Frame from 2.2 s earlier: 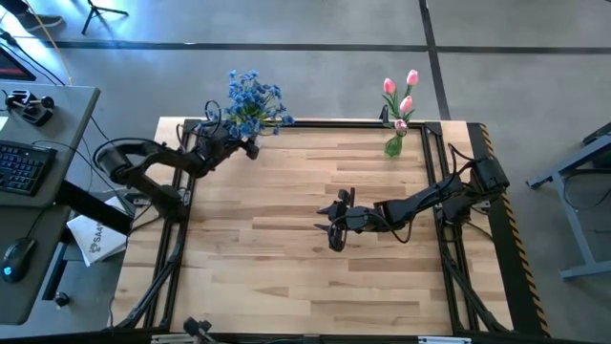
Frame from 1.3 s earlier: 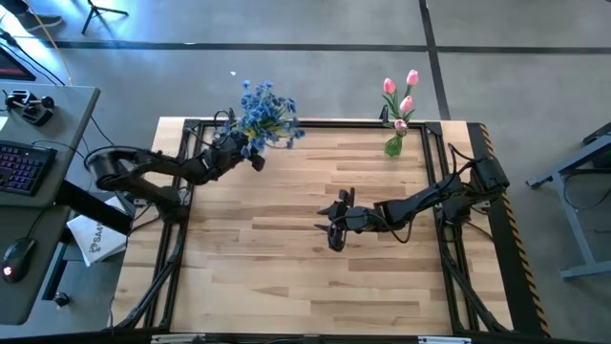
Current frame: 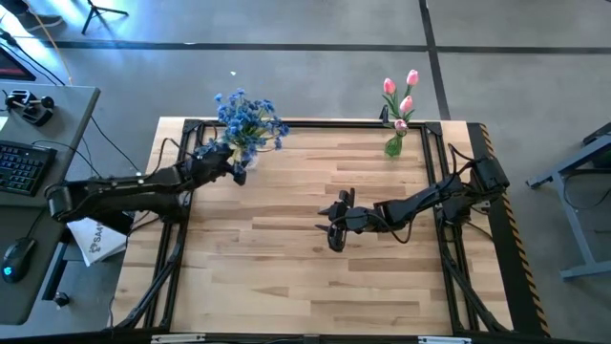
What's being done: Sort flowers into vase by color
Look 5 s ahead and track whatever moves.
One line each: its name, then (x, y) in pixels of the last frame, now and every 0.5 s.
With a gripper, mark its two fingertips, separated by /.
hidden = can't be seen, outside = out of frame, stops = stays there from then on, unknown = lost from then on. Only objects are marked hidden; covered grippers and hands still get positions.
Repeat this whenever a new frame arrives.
robot's left gripper: (239, 151)/(250, 159) (228, 162)/(238, 170) (237, 202)/(236, 211) (256, 213)/(256, 214) (250, 201)/(250, 201) (233, 200)/(233, 200) (238, 202)/(238, 202) stops
robot's right gripper: (316, 225)/(318, 214) (316, 225)/(318, 214) (316, 225)/(318, 214) (327, 226)/(330, 215) (350, 222)/(350, 210) (358, 221)/(358, 210) (371, 214)/(370, 202) (384, 208)/(382, 197) (383, 188)/(383, 184) stops

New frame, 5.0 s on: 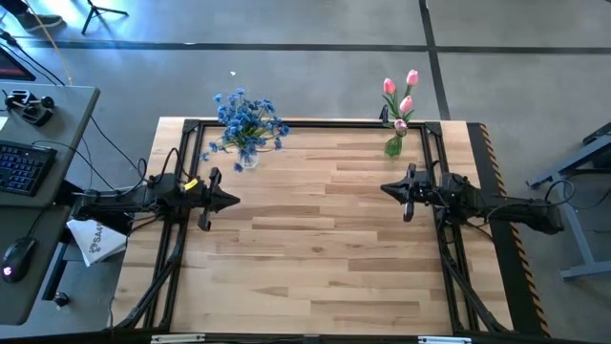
robot's right gripper: (381, 187)/(381, 187) (381, 187)/(381, 187) (385, 192)/(385, 191) (385, 200)/(385, 200) stops

